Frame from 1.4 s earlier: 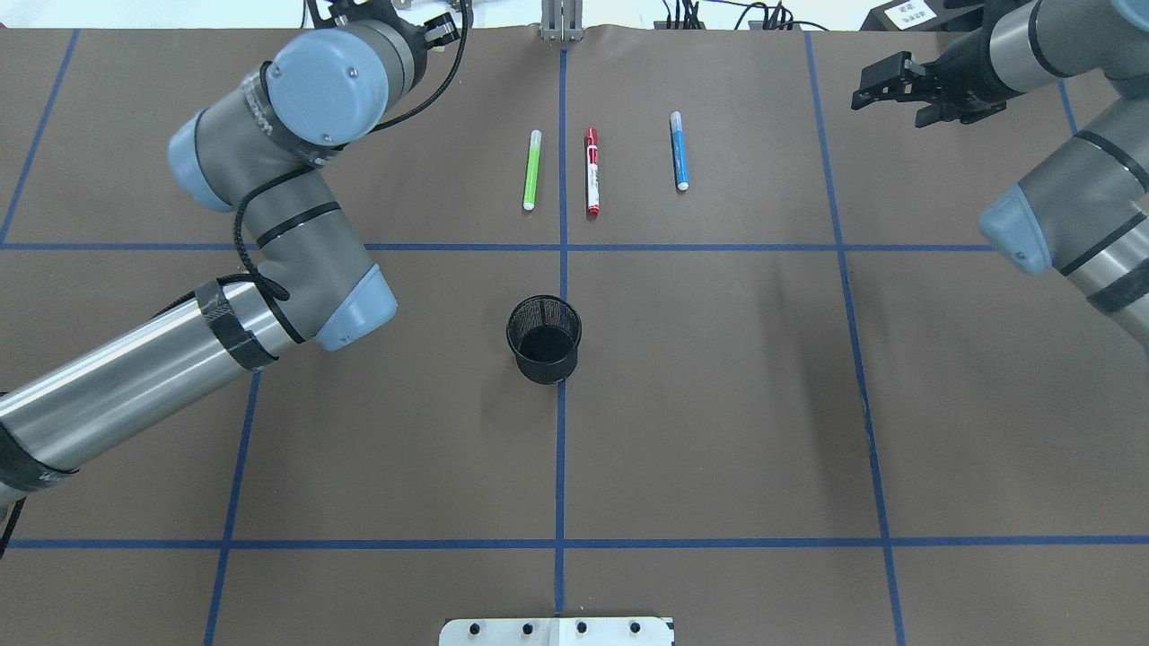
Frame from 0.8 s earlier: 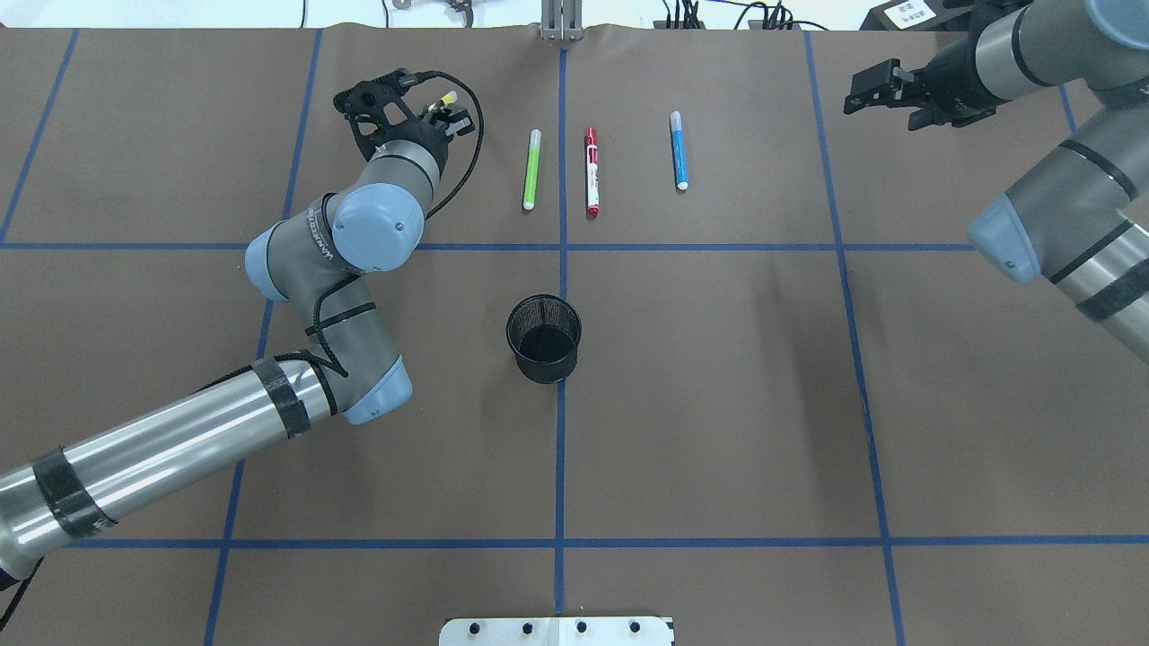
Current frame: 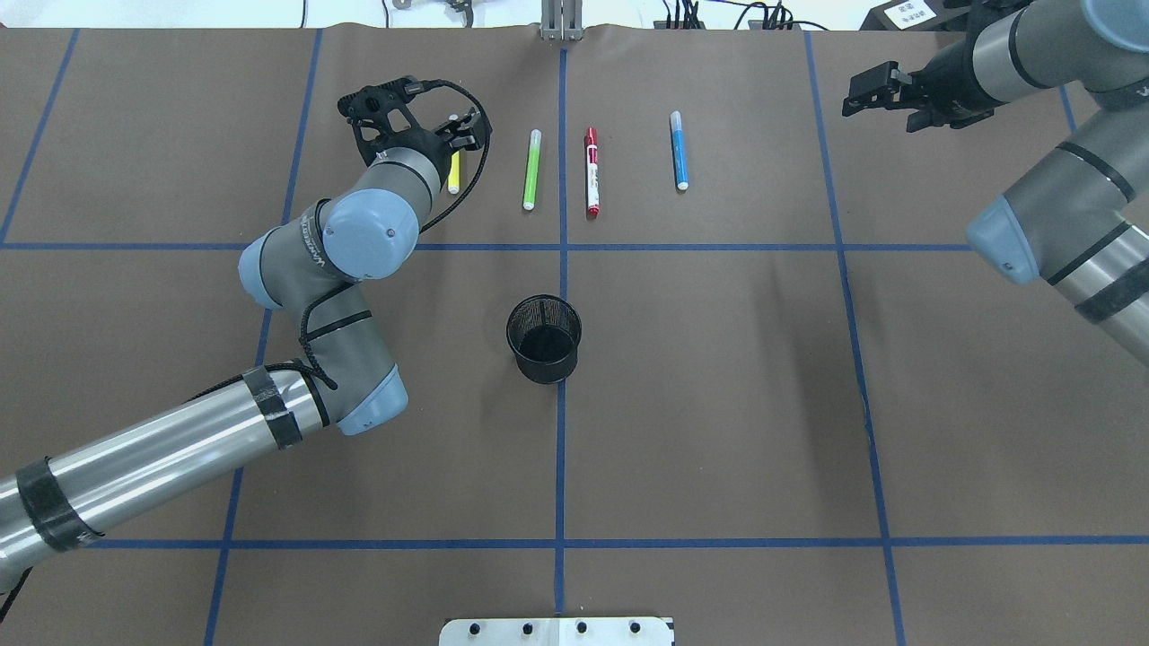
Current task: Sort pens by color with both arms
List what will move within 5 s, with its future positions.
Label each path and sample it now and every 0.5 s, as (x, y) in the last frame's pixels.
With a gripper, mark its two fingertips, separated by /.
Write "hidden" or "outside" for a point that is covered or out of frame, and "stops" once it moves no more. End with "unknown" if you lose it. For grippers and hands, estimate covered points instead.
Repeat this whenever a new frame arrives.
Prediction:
robot's left gripper: (412, 133)/(470, 116) (362, 168)/(426, 161) (199, 141)/(271, 152) (1, 97)/(77, 116) outside outside outside outside stops
robot's right gripper: (846, 110)/(905, 125) (859, 101)/(920, 115) (925, 93)/(992, 95) (1035, 71)/(1106, 74) (1144, 79)/outside outside outside outside outside stops

